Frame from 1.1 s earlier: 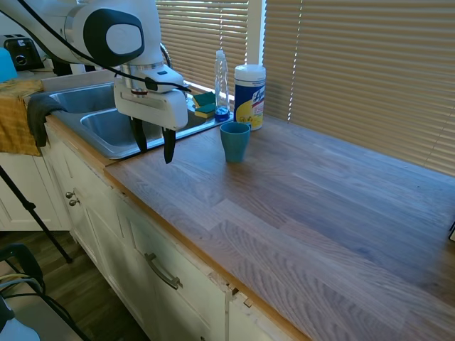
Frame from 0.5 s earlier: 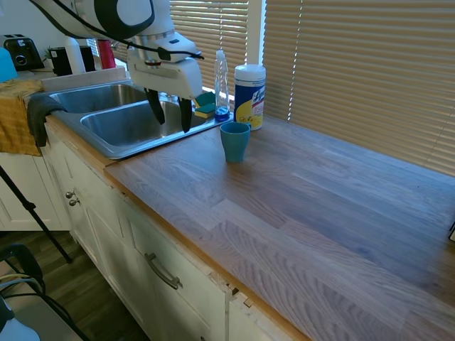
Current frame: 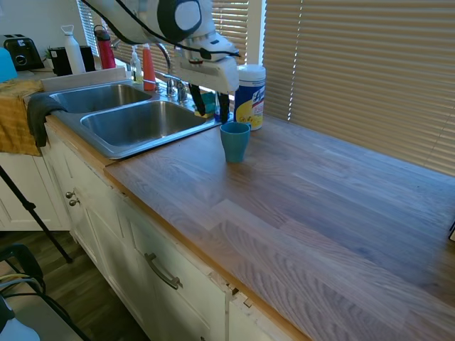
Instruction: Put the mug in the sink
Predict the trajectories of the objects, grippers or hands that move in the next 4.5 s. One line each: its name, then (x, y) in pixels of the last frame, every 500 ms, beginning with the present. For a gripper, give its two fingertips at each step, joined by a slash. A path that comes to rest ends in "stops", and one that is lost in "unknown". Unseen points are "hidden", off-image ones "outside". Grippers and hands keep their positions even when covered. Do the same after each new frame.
teal mug: (235, 141) (235, 141) (235, 141) (234, 141) (226, 129) (206, 110) (177, 102) (171, 114) hidden hidden
gripper: (225, 120)/(205, 113) (237, 140)/(218, 133) (234, 140)/(218, 134) (229, 144)/(221, 140) (227, 139)/(226, 139) (202, 112)/(201, 112) (167, 105)/(167, 105) (168, 128)/(168, 128) (170, 147)/(170, 146) (170, 152)/(170, 152)

